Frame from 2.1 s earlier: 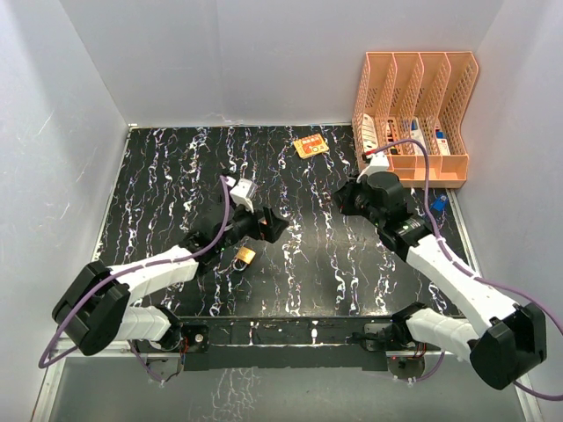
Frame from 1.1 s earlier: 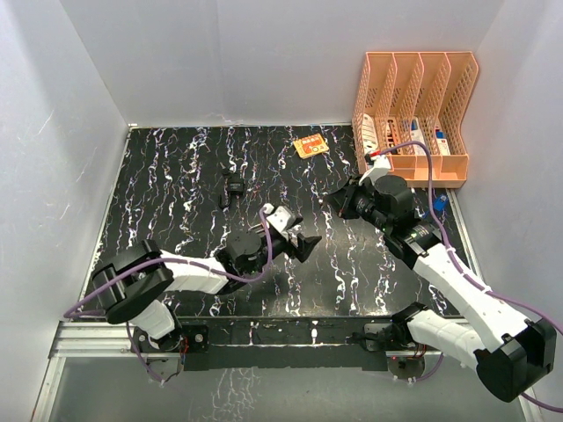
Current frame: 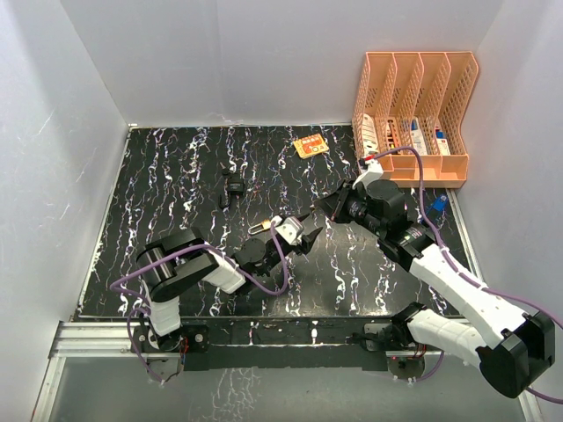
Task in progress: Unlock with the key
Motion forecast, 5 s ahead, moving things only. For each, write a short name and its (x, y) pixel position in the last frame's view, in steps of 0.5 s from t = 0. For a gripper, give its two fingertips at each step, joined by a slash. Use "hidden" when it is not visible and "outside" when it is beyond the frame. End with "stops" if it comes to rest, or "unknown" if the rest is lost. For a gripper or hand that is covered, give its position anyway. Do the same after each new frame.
small metal keys: (312, 207) (311, 208) (311, 208) (311, 208) (309, 213) (307, 217) (300, 223) (300, 234) (301, 237) stops
robot's left gripper: (312, 215)/(323, 226) (315, 214)/(321, 220) (317, 215)/(318, 216) (316, 216)/(316, 216) (314, 216)/(314, 216) (308, 212)/(308, 212) (299, 228)/(299, 228) (303, 247)/(303, 247) stops
robot's right gripper: (317, 202)/(317, 202) (317, 203)/(317, 203) (316, 203)/(316, 203) (317, 202)/(317, 202) (318, 202)/(318, 202) (319, 197)/(333, 198) (317, 218)/(333, 212) (305, 225)/(314, 218) (302, 229)/(307, 224) (302, 229)/(304, 227) (302, 229)/(302, 229)

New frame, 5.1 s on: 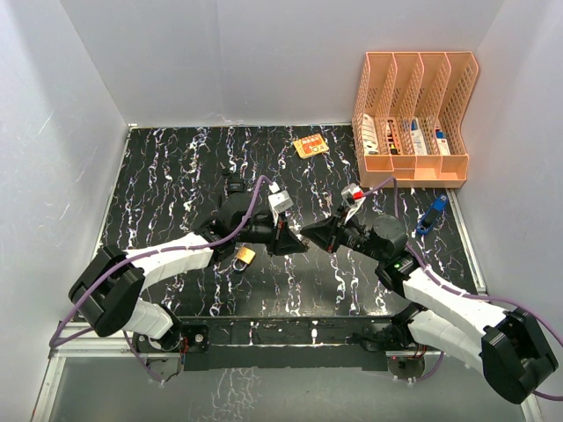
large brass padlock: (244, 258) hidden hidden hidden hidden hidden hidden hidden (273, 235) (284, 237) (290, 240)
small metal keys: (303, 238) (307, 236) (311, 234) (313, 233) (313, 234) (314, 234) (314, 234) (314, 235) (314, 233) (311, 232) (307, 235)
robot's left gripper: (306, 249)/(306, 249) (296, 231)/(302, 242) (256, 224)/(280, 232) (236, 247)/(263, 252) (234, 251)/(261, 256) (235, 253)/(260, 258) (240, 254)/(255, 257) (246, 253)/(258, 256) (271, 228)/(281, 235) (285, 230)/(294, 240) (292, 234)/(299, 246)
robot's right gripper: (302, 229)/(302, 229) (303, 227)/(303, 227) (313, 221)/(313, 221) (315, 221)/(315, 221) (315, 222)/(315, 222) (315, 222)/(315, 222) (315, 222)/(315, 222) (315, 223)/(315, 223) (316, 221)/(316, 221) (313, 220)/(313, 220) (309, 224)/(309, 224)

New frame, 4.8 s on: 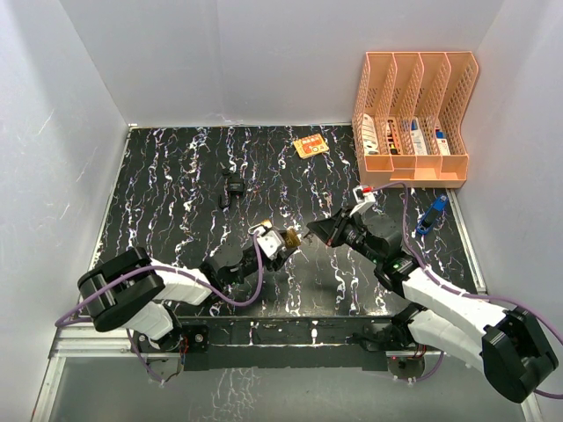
large brass padlock: (289, 239) (292, 240) (294, 240) (295, 238) (297, 236) (299, 236) (303, 235) (305, 233) (306, 231) stops
small metal keys: (307, 235) (306, 235) (306, 234) (306, 231) (308, 229) (311, 229) (314, 229) (315, 227) (316, 225) hidden hidden
robot's left gripper: (290, 235)/(298, 246) (294, 234)/(301, 246) (295, 234)/(303, 246) (295, 231)/(303, 243) (297, 228)/(305, 239) (302, 230)/(309, 242) (306, 229)/(313, 241) (307, 225)/(315, 235) (306, 225)/(314, 235) (305, 222)/(313, 233) (301, 219)/(311, 229)

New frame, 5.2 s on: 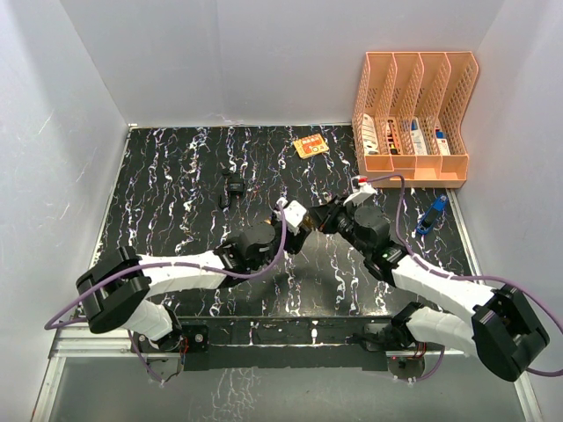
large brass padlock: (304, 226) hidden (293, 235) (290, 232) (293, 229) (290, 229) (286, 226) stops
robot's left gripper: (300, 216)/(310, 225) (299, 219)/(310, 226) (291, 215)/(303, 219) (282, 213)/(295, 214) (290, 209)/(303, 209) (290, 212)/(303, 212) (289, 211)/(302, 211) (292, 214)/(304, 214) (288, 211)/(300, 211) (289, 211)/(302, 210) (293, 212)/(305, 211)
robot's right gripper: (306, 210)/(306, 210) (306, 212)/(306, 212) (309, 213)/(319, 216) (310, 224)/(331, 228) (298, 232)/(316, 233) (296, 230)/(314, 230) (298, 225)/(316, 226) (296, 226)/(314, 228) (302, 222)/(322, 224) (301, 226)/(322, 229) (294, 227)/(313, 229)

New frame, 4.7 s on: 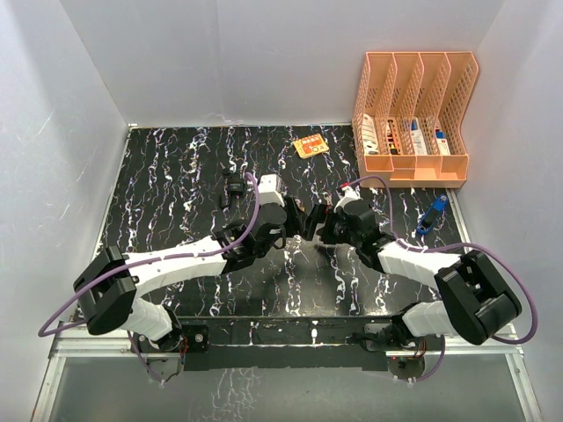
large brass padlock: (289, 224) (284, 225) (254, 228) (232, 232) (235, 236) (238, 237) hidden (228, 249) stops
robot's left gripper: (293, 213)/(305, 213) (290, 212)/(303, 211) (246, 216)/(259, 214) (222, 231)/(234, 229) (225, 238)/(237, 237) (227, 243)/(239, 242) (217, 240)/(245, 237) (222, 230)/(249, 226) stops
robot's right gripper: (296, 228)/(316, 231) (297, 225)/(316, 227) (316, 214)/(339, 215) (319, 218)/(343, 219) (319, 218)/(343, 219) (319, 218)/(343, 219) (319, 218)/(344, 220) (316, 197)/(331, 197) (324, 194)/(335, 194) (323, 192)/(328, 192) (325, 192)/(326, 192)

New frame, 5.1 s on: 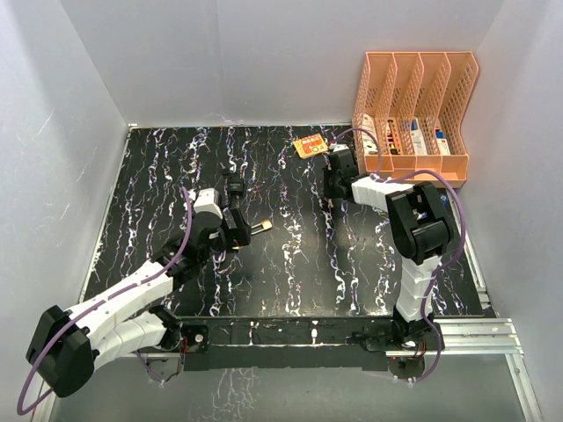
small metal keys: (326, 200) (325, 202) (328, 205) (330, 206) hidden (327, 200) (319, 207) (317, 214) (315, 220) (314, 225) (315, 225)
robot's left gripper: (224, 231)/(251, 227) (224, 231)/(251, 227) (223, 231)/(250, 227) (223, 232)/(250, 228) (236, 228)/(261, 226) (269, 219)/(287, 226) (299, 222)/(313, 240) (307, 218)/(318, 235) (312, 224)/(320, 240) (315, 228)/(321, 241) (318, 232)/(321, 239)
robot's right gripper: (325, 192)/(326, 192) (322, 195)/(327, 195) (325, 199)/(329, 198) (329, 199)/(329, 199) (334, 197)/(334, 197) (329, 194)/(329, 194) (318, 209)/(318, 209) (317, 218)/(317, 218) stops

